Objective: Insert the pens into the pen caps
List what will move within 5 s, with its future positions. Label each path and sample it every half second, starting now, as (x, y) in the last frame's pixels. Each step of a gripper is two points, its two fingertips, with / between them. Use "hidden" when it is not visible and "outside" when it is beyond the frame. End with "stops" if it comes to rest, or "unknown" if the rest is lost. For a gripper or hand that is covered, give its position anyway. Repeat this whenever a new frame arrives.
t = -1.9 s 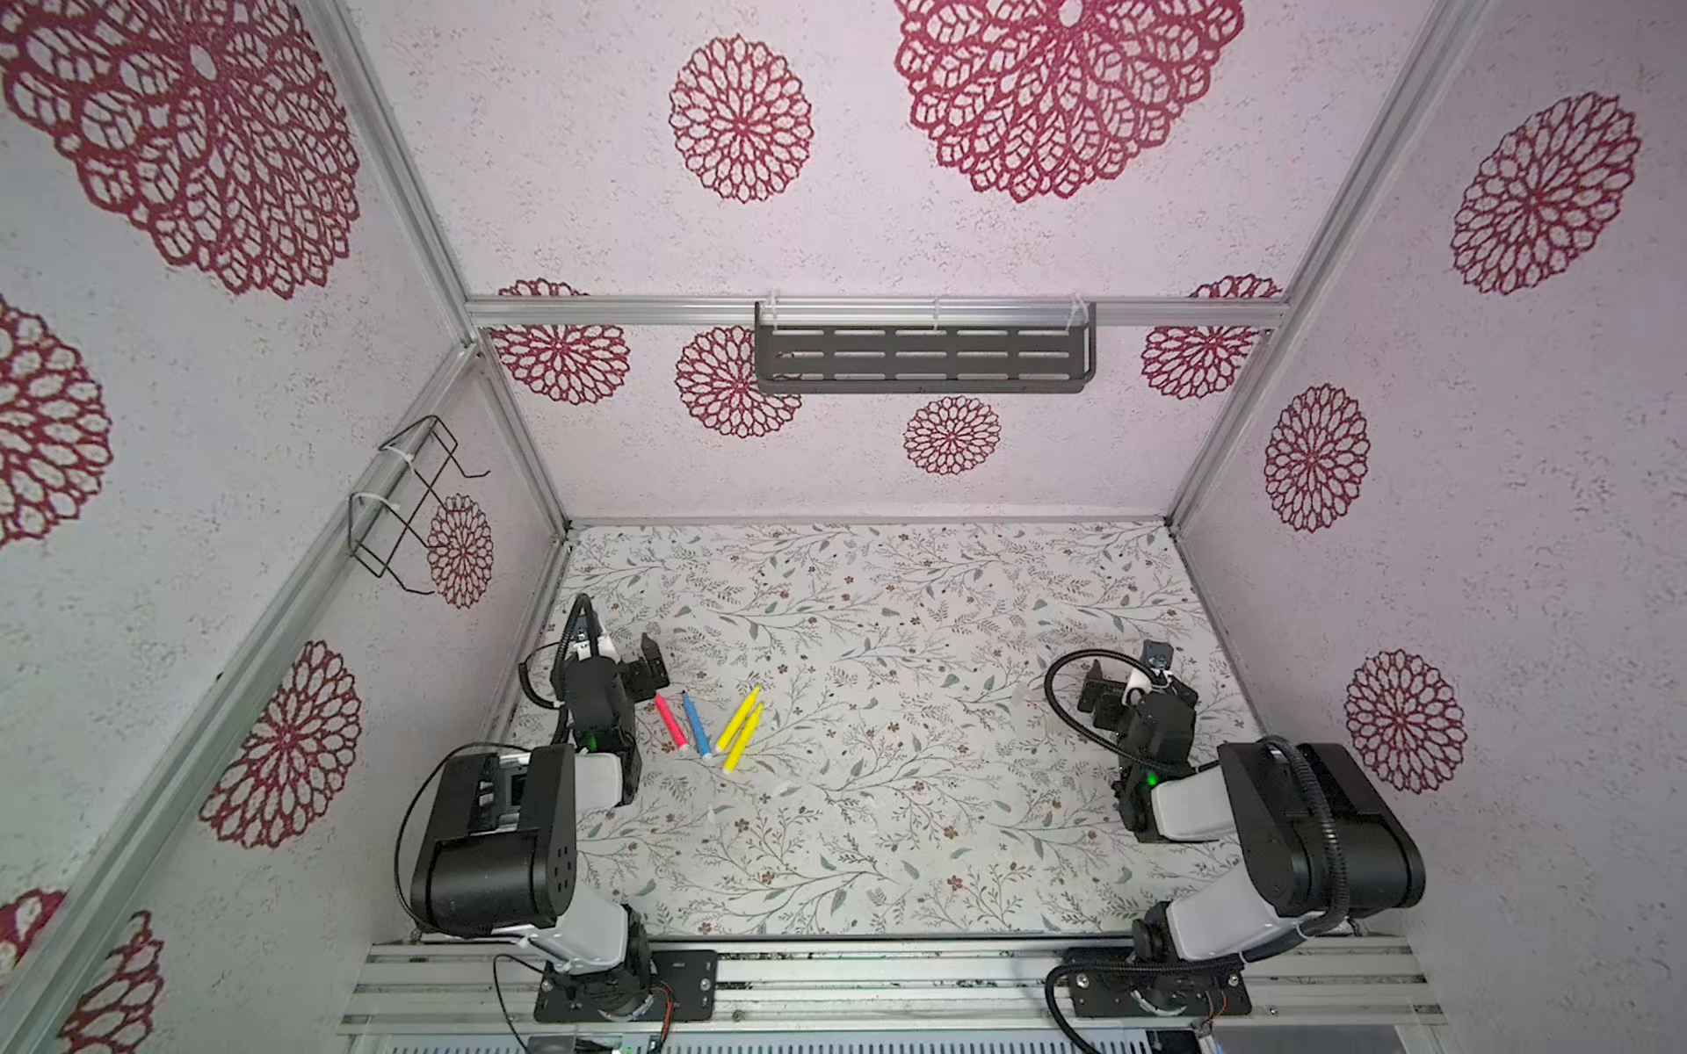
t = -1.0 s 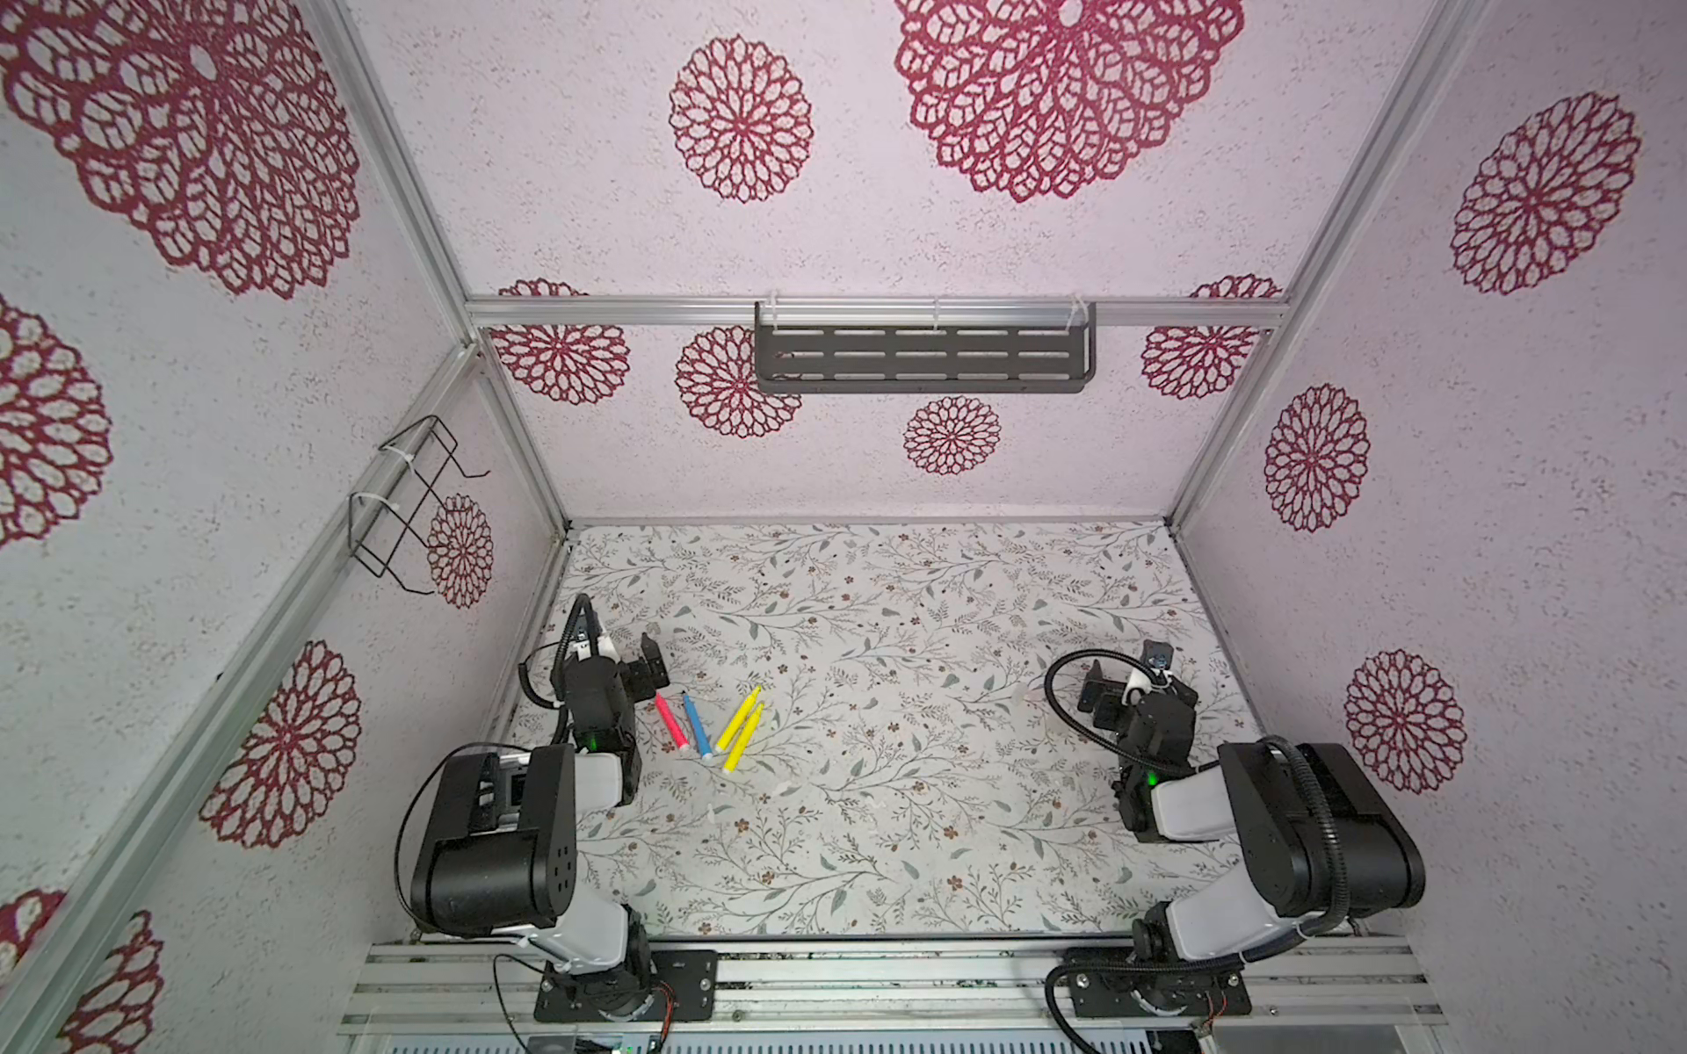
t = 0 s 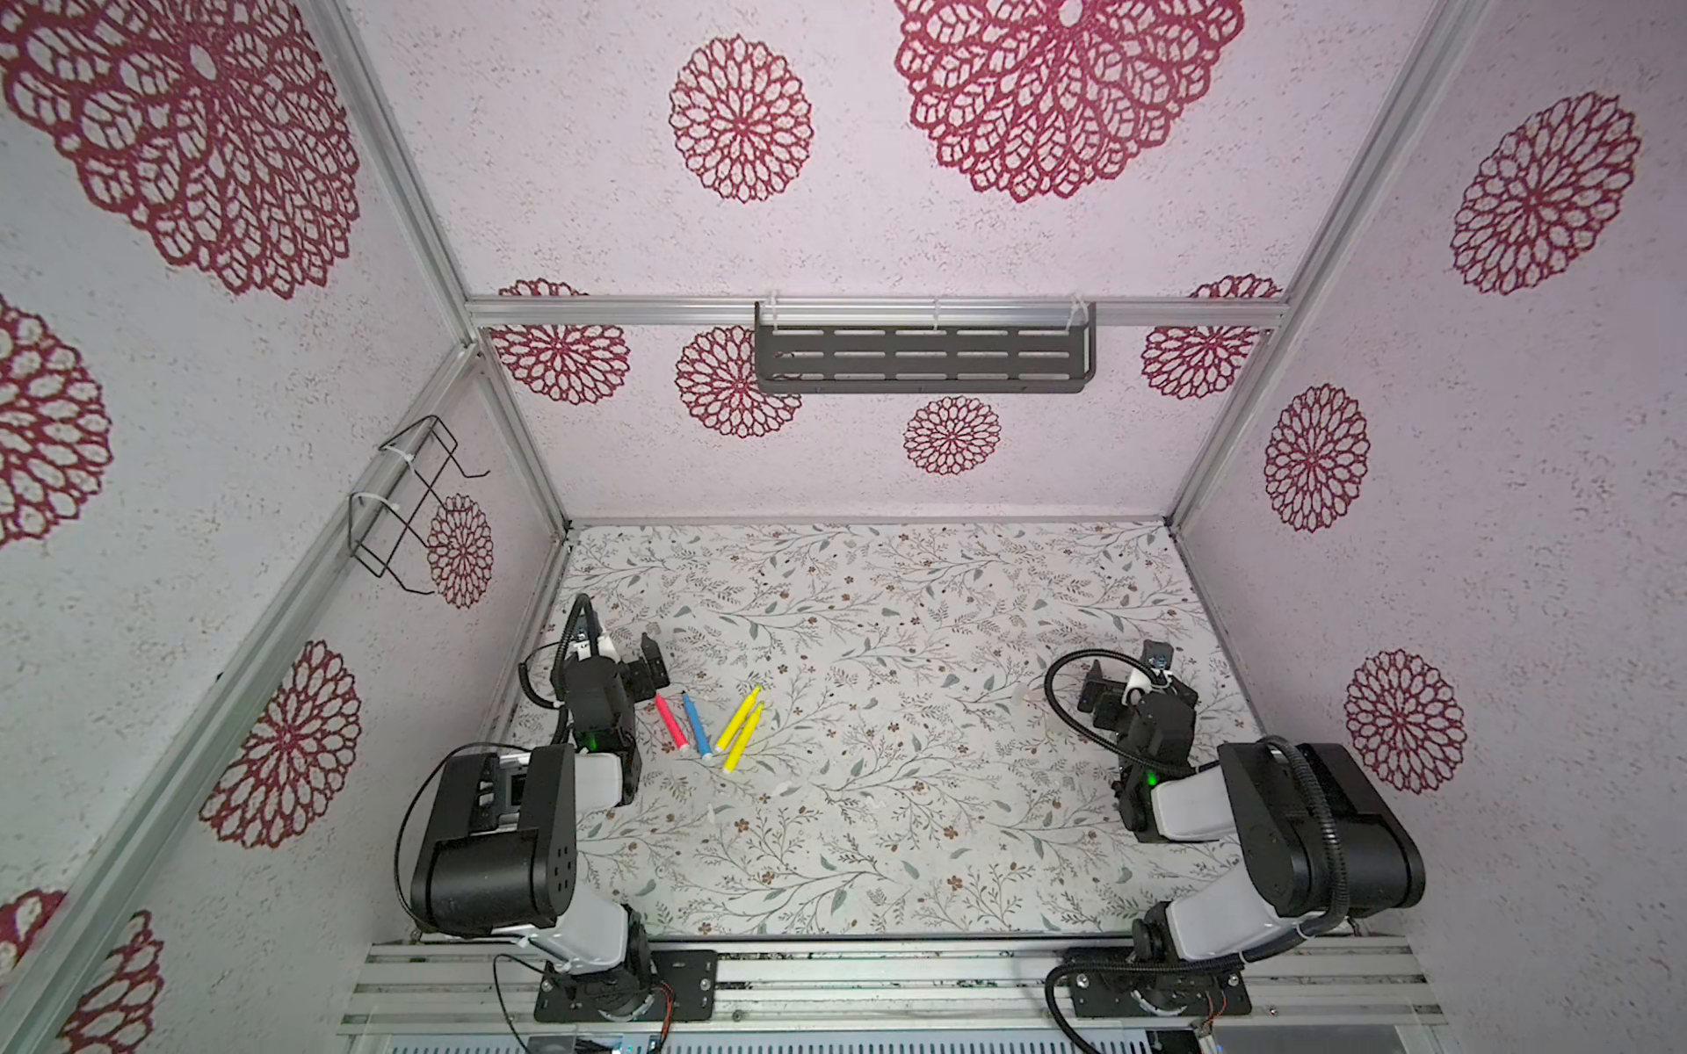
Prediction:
left gripper: (609, 638)/(648, 635) (567, 596)/(605, 606) (632, 629)/(667, 643) (676, 686)/(707, 711) (697, 704)/(724, 734) (717, 709)/(741, 740) (727, 714)/(757, 732) (735, 718)/(772, 725) (738, 721)/(779, 724) (736, 728)/(778, 729) (735, 736)/(773, 736)
right gripper: (1091, 664)/(1131, 669) (1135, 612)/(1123, 648) (1125, 616)/(1103, 649) (1044, 664)/(1046, 699) (1010, 692)/(1021, 730) (999, 709)/(1012, 748) (1006, 720)/(1019, 760) (1005, 725)/(1015, 763) (997, 712)/(1005, 749) stops

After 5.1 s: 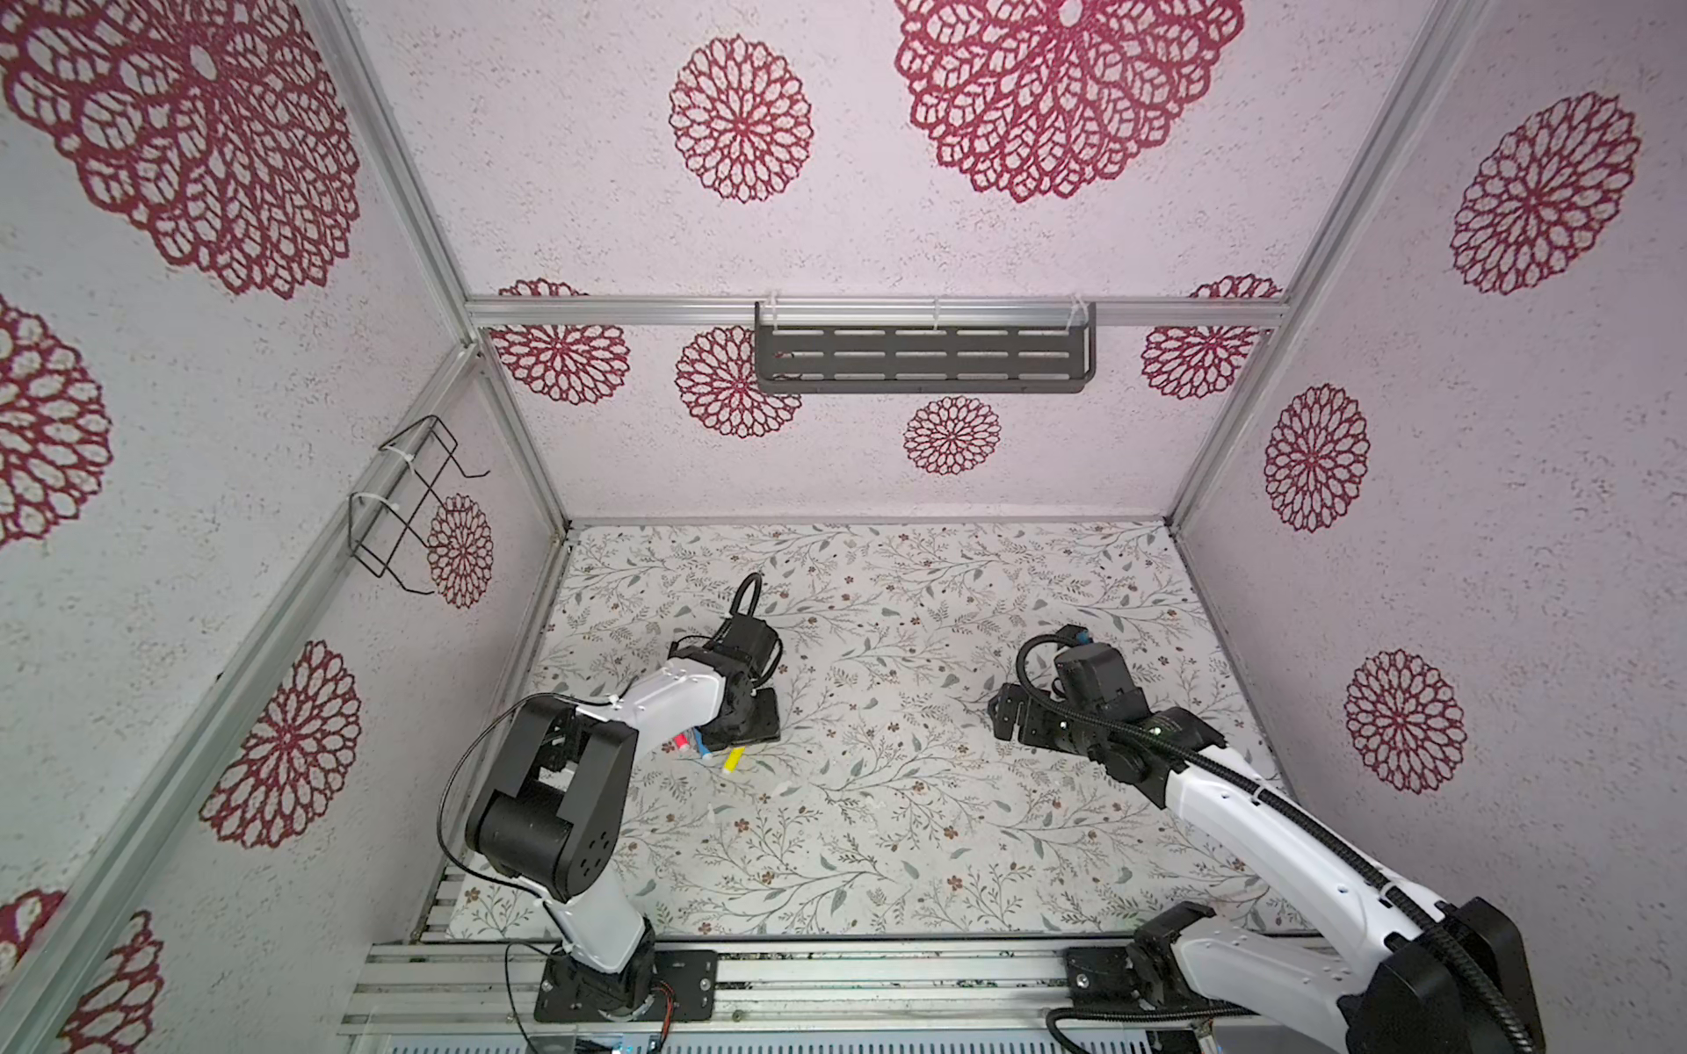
yellow highlighter pen: (743, 740) (752, 744) (771, 746) (787, 749) (806, 750) (838, 741) (861, 738) (871, 740) stops
left gripper: (735, 738)/(772, 738) (744, 744)/(772, 744) (763, 746)/(787, 746) (779, 749)/(802, 749) (799, 753)/(816, 759) (838, 742)/(841, 757) (864, 738)/(861, 754) (876, 740)/(871, 756) stops
right gripper: (991, 701)/(999, 738) (991, 701)/(999, 737) (991, 701)/(999, 735) (992, 701)/(1001, 735) (957, 704)/(982, 738) (923, 711)/(960, 744) (894, 716)/(938, 748) (876, 715)/(916, 744) (868, 710)/(904, 737) stops

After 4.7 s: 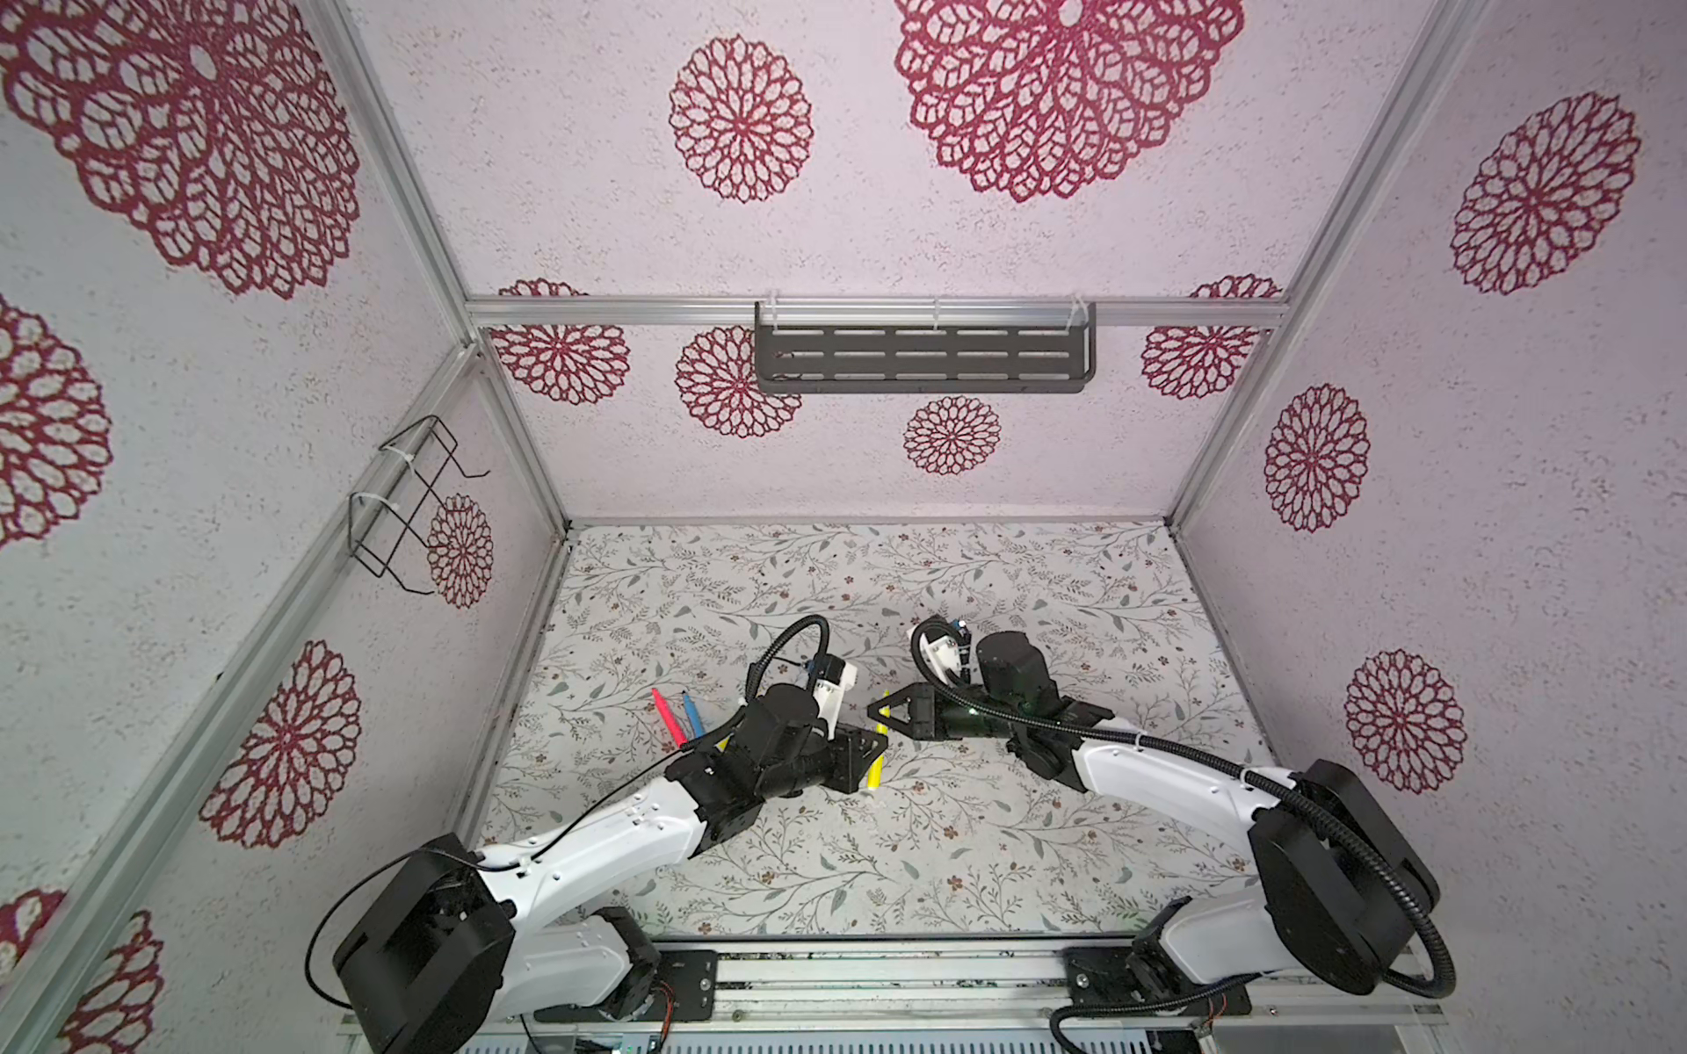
yellow highlighter pen: (878, 743) (879, 735) (880, 729) (876, 725) (858, 725) (842, 741) (830, 754) stops
left gripper: (883, 743)/(878, 759) (888, 745)/(887, 759) (891, 746)/(894, 759) (886, 745)/(889, 757) (869, 747)/(870, 758) (854, 762)/(853, 773) (843, 775)/(840, 786) stops
right gripper: (867, 709)/(896, 733) (867, 707)/(895, 731) (867, 705)/(894, 729) (886, 691)/(917, 721) (973, 669)/(1001, 706) (1049, 687)/(1061, 713) (1055, 699)/(1068, 720) (1045, 695)/(1062, 713) (1039, 698)/(1060, 715) (1037, 703)/(1058, 718) (1057, 692)/(1075, 709)

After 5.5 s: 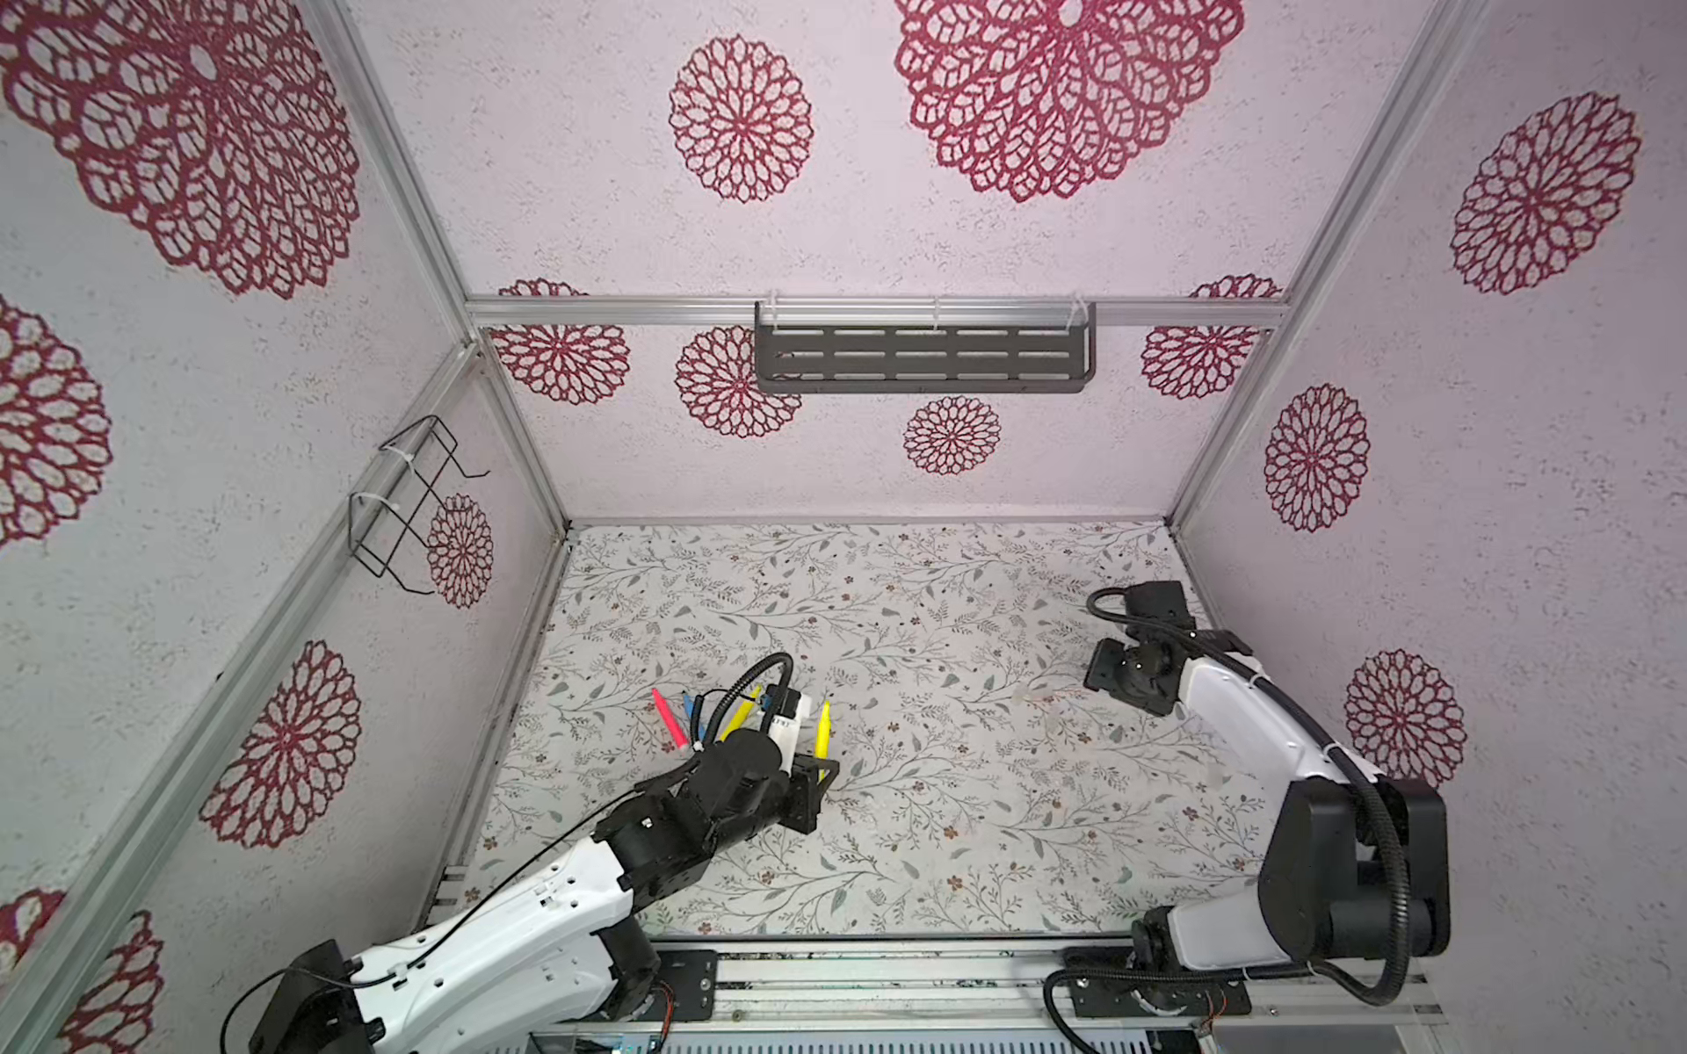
yellow highlighter pen: (822, 740) (825, 740) (821, 740) (818, 740) (814, 739) (807, 738) (797, 739) (793, 740) stops
left gripper: (836, 764)/(833, 775) (836, 767)/(836, 777) (831, 765)/(831, 775) (830, 764)/(828, 775) (827, 763)/(825, 773) (820, 762)/(817, 772) (809, 762)/(807, 773) stops
right gripper: (1089, 675)/(1102, 693) (1168, 733)/(1186, 754) (1180, 744)/(1200, 763) (1181, 746)/(1200, 764) (1155, 728)/(1174, 746) (1112, 704)/(1130, 722) (1070, 691)/(1090, 708) (1053, 693)/(1075, 709) (1035, 691)/(1057, 706) (1030, 699)/(1051, 715) (1029, 703)/(1047, 718)

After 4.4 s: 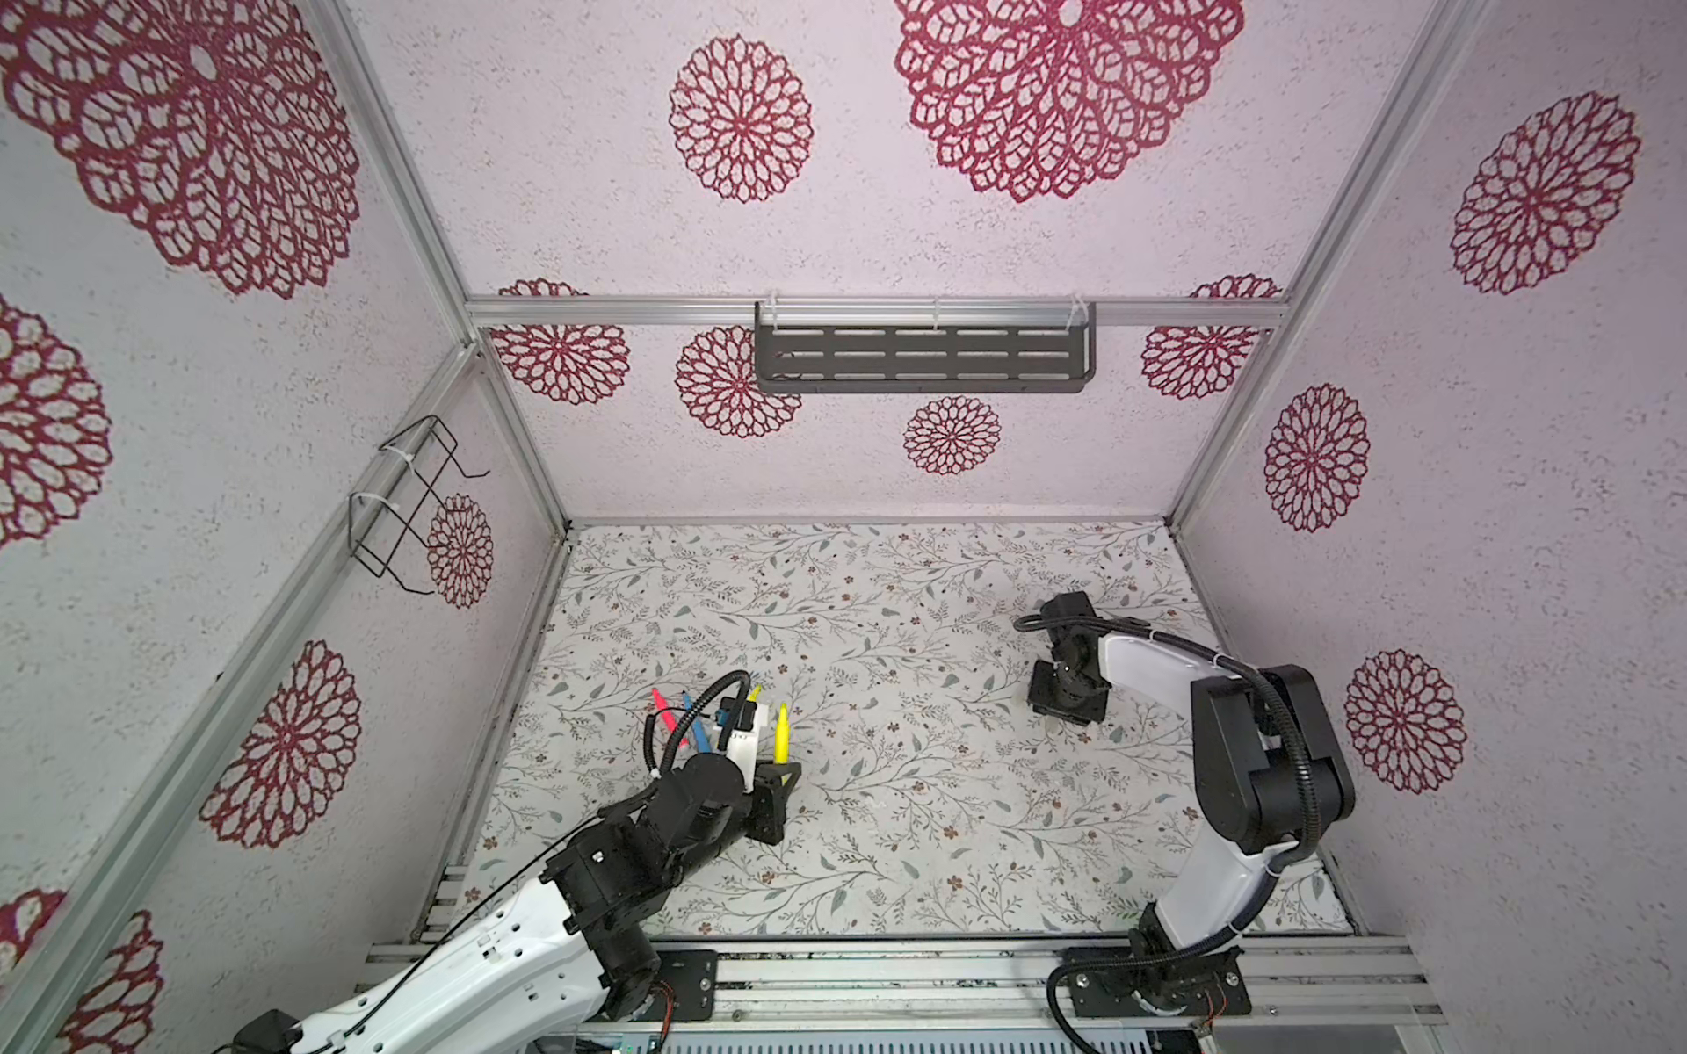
yellow highlighter pen: (783, 746) (784, 747) (788, 749) (832, 753) (896, 767) (913, 765) (907, 754) (906, 754) (899, 759) stops
clear pen cap: hidden hidden hidden (996, 677) (967, 662) (939, 668) (924, 684) (916, 686) (907, 695) (900, 701) (893, 707)
left gripper: (796, 767)/(793, 777) (799, 768)/(796, 779) (804, 770)/(802, 780) (848, 774)/(845, 786) (910, 790)/(909, 803) (930, 791)/(929, 804) (925, 778)/(925, 791) (925, 778)/(924, 791) (920, 780)/(918, 793) stops
right gripper: (1031, 698)/(1052, 714) (1029, 702)/(1048, 717) (1026, 704)/(1042, 717) (1001, 672)/(1008, 683) (965, 645)/(970, 655) (940, 650)/(942, 660) (926, 666)/(926, 676) (916, 668)/(916, 678) (910, 677)/(910, 687) (904, 693)/(899, 715) (898, 710)/(889, 743)

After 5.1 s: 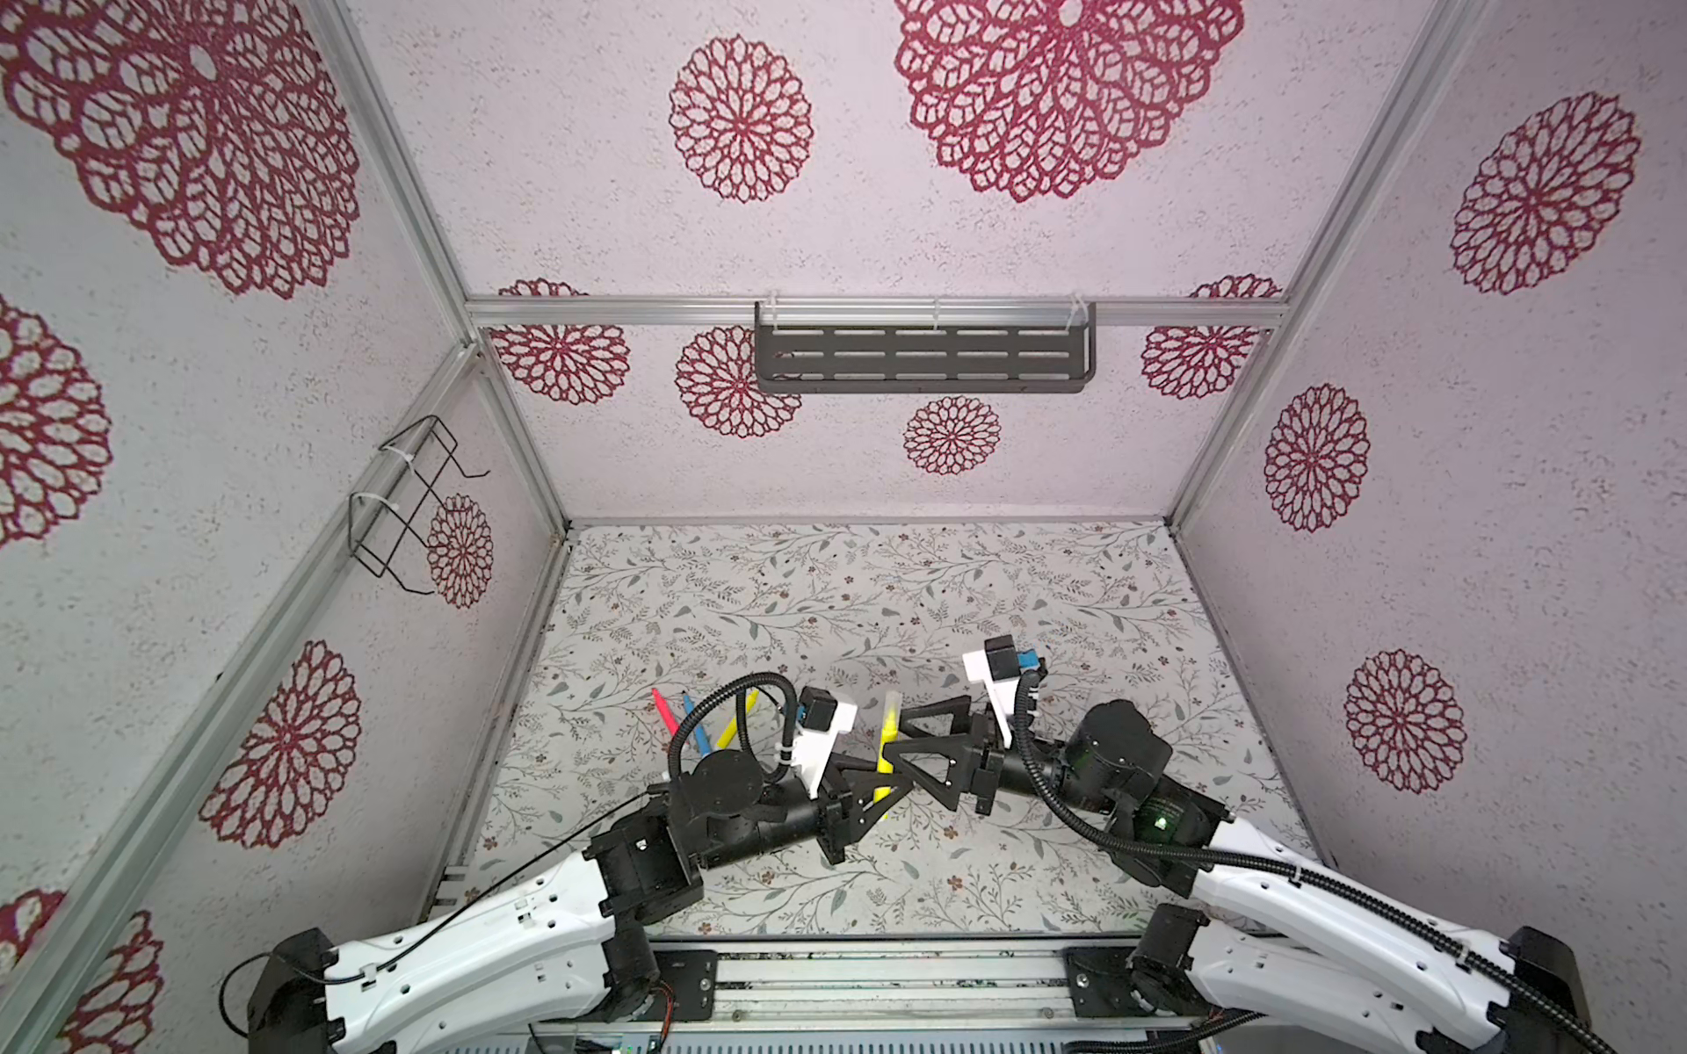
yellow highlighter pen: (886, 754) (886, 757) (887, 765) (885, 771) (883, 772) (880, 777) (870, 786) (857, 797) (844, 807) (849, 806) (858, 784)
clear pen cap: (891, 709) (891, 713) (894, 720) (893, 728) (891, 730) (888, 735) hidden hidden hidden hidden (862, 727)
left gripper: (907, 777)/(904, 790) (907, 779)/(904, 792) (910, 785)/(907, 798) (909, 789)/(906, 801) (907, 790)/(904, 801) (902, 795)/(899, 806) (891, 805)/(888, 815) (878, 815)/(875, 826) (865, 826)/(862, 836) (870, 826)/(869, 836) (883, 805)/(881, 815)
right gripper: (896, 714)/(886, 751) (938, 644)/(906, 674) (916, 636)/(883, 659) (883, 662)/(860, 680) (870, 680)/(856, 692) (860, 693)/(852, 702) (849, 705)/(844, 713) (836, 715)/(830, 723) (822, 726)/(817, 734) (826, 724)/(821, 733) (869, 719)/(848, 746)

